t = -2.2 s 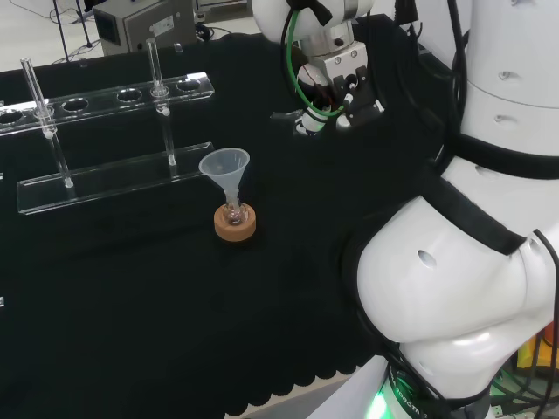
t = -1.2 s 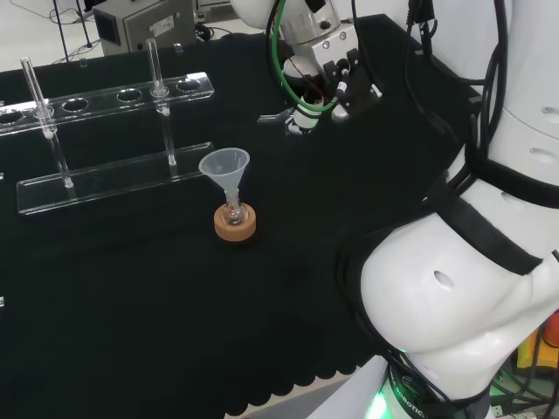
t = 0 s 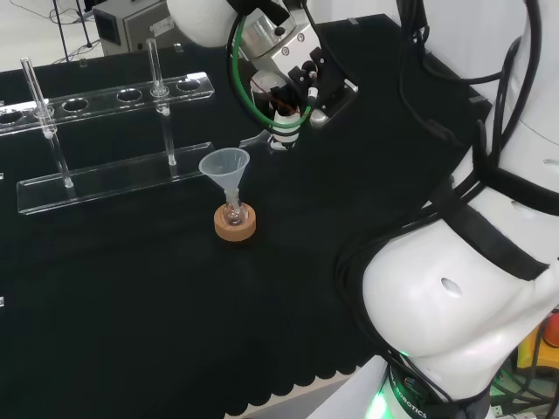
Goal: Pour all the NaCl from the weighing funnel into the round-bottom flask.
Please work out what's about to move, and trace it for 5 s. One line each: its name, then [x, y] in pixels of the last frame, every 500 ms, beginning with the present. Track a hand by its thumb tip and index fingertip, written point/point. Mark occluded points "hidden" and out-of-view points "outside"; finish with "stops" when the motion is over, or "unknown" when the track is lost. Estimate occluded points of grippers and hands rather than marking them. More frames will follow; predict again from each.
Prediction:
clear glass weighing funnel: [265, 135] [261, 135] [258, 134] [259, 137] [259, 139] [257, 139] [257, 139] [256, 139] [254, 139] stops
robot hand: [275, 145]/[278, 123] [272, 144]/[274, 122] [268, 142]/[270, 121] [269, 144]/[270, 124] [268, 146]/[270, 125] [267, 146]/[267, 125] [267, 146]/[266, 125] [266, 146]/[265, 125] [264, 146]/[262, 125] stops

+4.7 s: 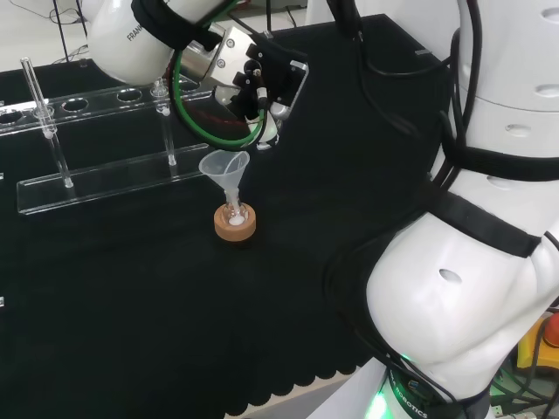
clear glass weighing funnel: [251, 139] [251, 139] [250, 139] [248, 138] [247, 138] [245, 137] [244, 137] [243, 137] stops
robot hand: [261, 146]/[259, 125] [261, 145]/[258, 124] [261, 145]/[257, 124] [259, 144]/[255, 123] [258, 143]/[253, 123] [256, 142]/[251, 122] [255, 141]/[249, 121] [254, 141]/[247, 121] stops

